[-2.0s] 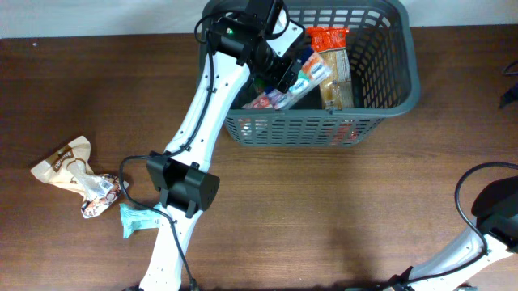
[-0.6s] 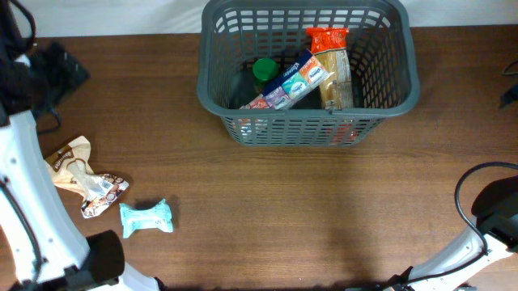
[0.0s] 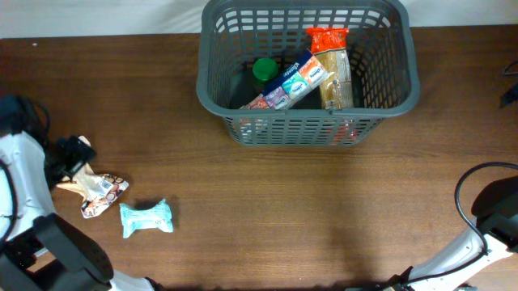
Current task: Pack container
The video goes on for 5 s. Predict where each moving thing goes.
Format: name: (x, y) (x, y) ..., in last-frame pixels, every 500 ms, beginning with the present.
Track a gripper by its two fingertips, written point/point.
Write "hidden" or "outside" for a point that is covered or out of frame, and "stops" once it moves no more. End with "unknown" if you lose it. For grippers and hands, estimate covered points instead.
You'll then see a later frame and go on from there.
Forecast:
beige and brown snack pouch: (79, 177) (79, 177) (79, 177) (81, 178) (118, 153) (204, 85) (290, 18) (296, 47) (290, 66) (261, 82) (261, 82)
jar with green lid: (265, 74) (265, 74) (265, 74) (265, 74) (265, 74) (265, 74) (265, 74) hidden hidden hidden (244, 73)
robot's left gripper: (56, 195)/(88, 163) (67, 203)/(96, 171) (68, 200)/(93, 168) (79, 206)/(103, 175) (92, 188)/(92, 188) (95, 5)/(95, 5) (266, 11)/(266, 11) (285, 46)/(285, 46) (281, 64)/(293, 71) (262, 45)/(298, 62) (118, 34)/(184, 42)

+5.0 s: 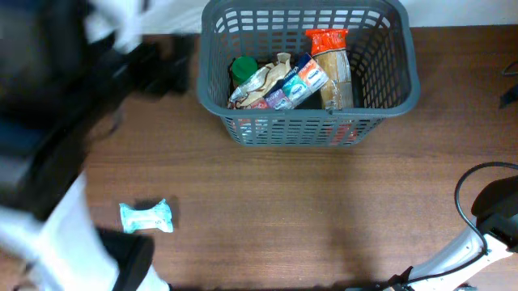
small teal packet: (146, 218) (146, 218) (146, 218) (146, 218) (147, 218) (132, 177) (147, 64) (227, 21) (260, 44) (257, 61) (248, 72)
robot's left gripper: (118, 34)/(184, 42) (76, 146)/(120, 105) (118, 231)/(123, 184) (137, 243)/(137, 203) (142, 240)/(143, 202) (141, 211)/(141, 211) (118, 3)/(119, 3) outside (265, 38)/(266, 38) (263, 51)/(286, 55) (231, 26)/(274, 31)

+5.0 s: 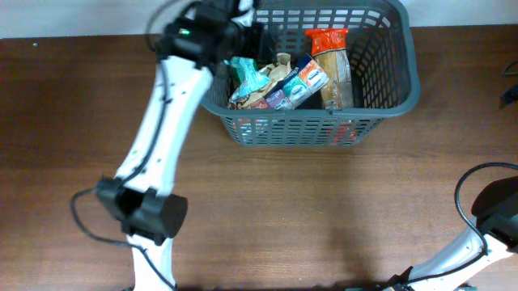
robot's left gripper: (231, 26)/(274, 31) (112, 54)/(181, 62) (45, 182)/(121, 187) (74, 255)/(134, 245) (80, 245)/(139, 234) (114, 182)/(170, 186) (131, 187)/(180, 192) (143, 196)/(187, 201) (149, 199)/(191, 205) stops

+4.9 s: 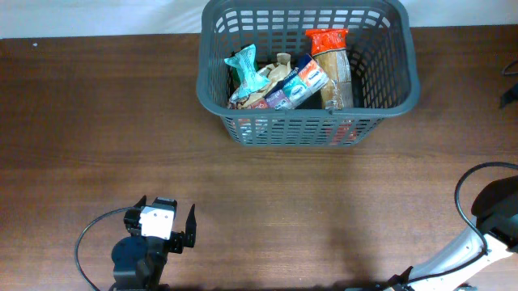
robot's right gripper: (505, 109)/outside (515, 101)/outside outside (459, 106)/outside (396, 156)/(446, 158) (378, 166)/(423, 164) (370, 173)/(412, 171) (367, 175)/(408, 174) stops

